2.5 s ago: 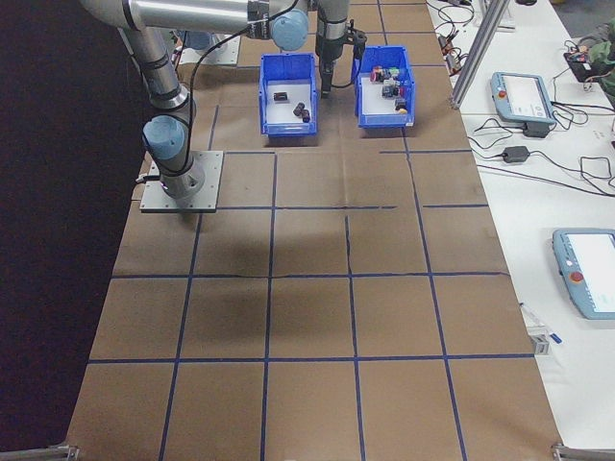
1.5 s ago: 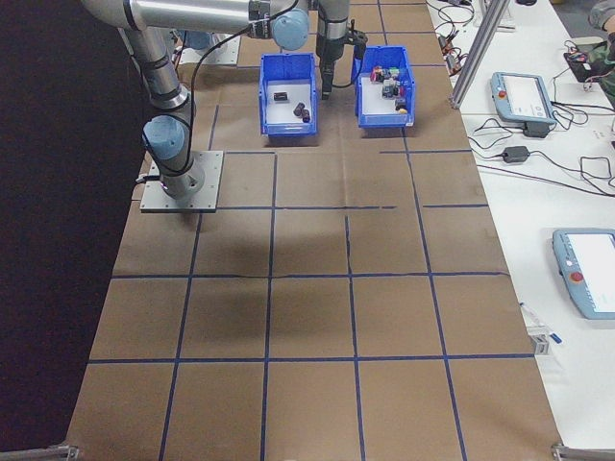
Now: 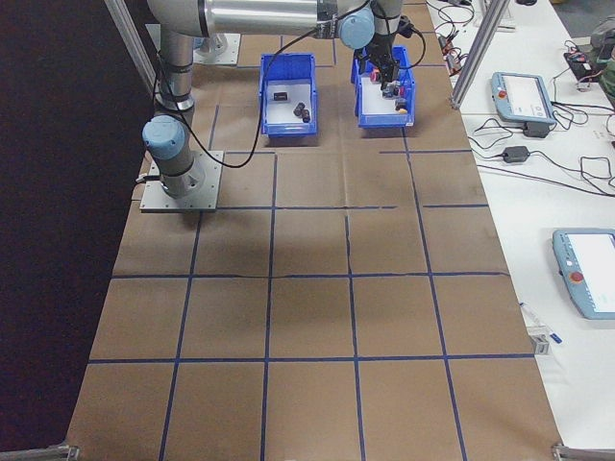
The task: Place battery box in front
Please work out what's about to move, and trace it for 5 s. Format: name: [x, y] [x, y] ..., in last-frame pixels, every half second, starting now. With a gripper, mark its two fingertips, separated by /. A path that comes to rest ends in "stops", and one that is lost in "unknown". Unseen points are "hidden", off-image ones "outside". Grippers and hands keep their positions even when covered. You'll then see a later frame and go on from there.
blue bin with black batteries: [288, 94] [288, 94] [288, 94] [288, 94] [288, 94] [289, 90] [290, 84] [295, 76] [306, 68] [341, 60] [376, 52]
blue bin with colored push buttons: [384, 86] [384, 86] [384, 86] [384, 86] [384, 86] [386, 85] [388, 83] [396, 87] [412, 102] [408, 131] [404, 160]
right gripper: [380, 78]/[392, 85] [361, 59]/[390, 64] [351, 51]/[385, 52] [347, 57]/[379, 57] [344, 69]/[375, 69] [349, 72]/[372, 72] [358, 68]/[370, 68] [369, 71]/[374, 71] [382, 85]/[387, 85] [377, 113]/[382, 113] [372, 142]/[377, 142]
left gripper: outside [245, 58]/[273, 57] [247, 62]/[275, 62] [249, 70]/[276, 70] [251, 80]/[277, 80] [255, 79]/[274, 79] [260, 71]/[270, 71] [268, 63]/[273, 63] [280, 54]/[285, 54] [313, 47]/[318, 47] [347, 39]/[351, 39]

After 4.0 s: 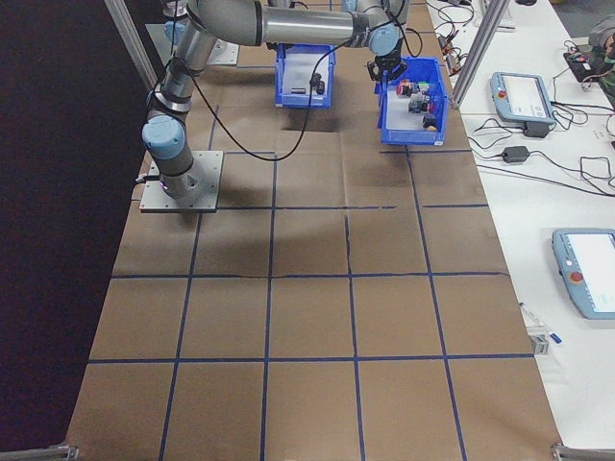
blue bin with black batteries: [305, 68] [340, 60] [375, 52] [385, 66] [390, 85] stops
blue bin with colored push buttons: [412, 101] [408, 130] [404, 159] [382, 163] [356, 162] [348, 161] [343, 160] [331, 152] [319, 138] [311, 118] [306, 105]
right gripper: [382, 84]/[387, 84] [377, 112]/[382, 112] [372, 140]/[377, 140] [349, 145]/[354, 145] [321, 144]/[326, 144] [313, 143]/[318, 143] [308, 142]/[313, 142] [298, 134]/[303, 134] [287, 121]/[292, 121] [279, 102]/[284, 102] [275, 90]/[280, 90]
left gripper: [279, 55]/[283, 55] [312, 47]/[317, 47] [345, 39]/[350, 39] [356, 53]/[361, 53] [362, 73]/[367, 73] [358, 75]/[370, 75] [352, 75]/[373, 75] [349, 51]/[373, 52] [347, 27]/[373, 29] outside outside

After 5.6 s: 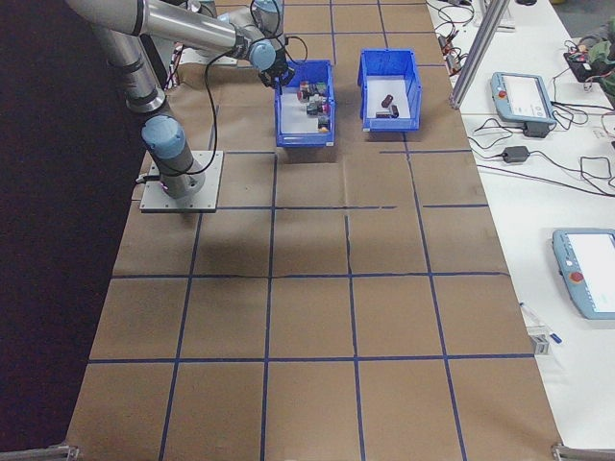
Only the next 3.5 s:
right gripper: [275, 88]/[280, 88] [275, 79]/[293, 79] [277, 71]/[306, 72] [299, 77]/[318, 79] [321, 82]/[330, 87] [336, 86]/[337, 93] [334, 88]/[334, 94] [332, 89]/[331, 96]

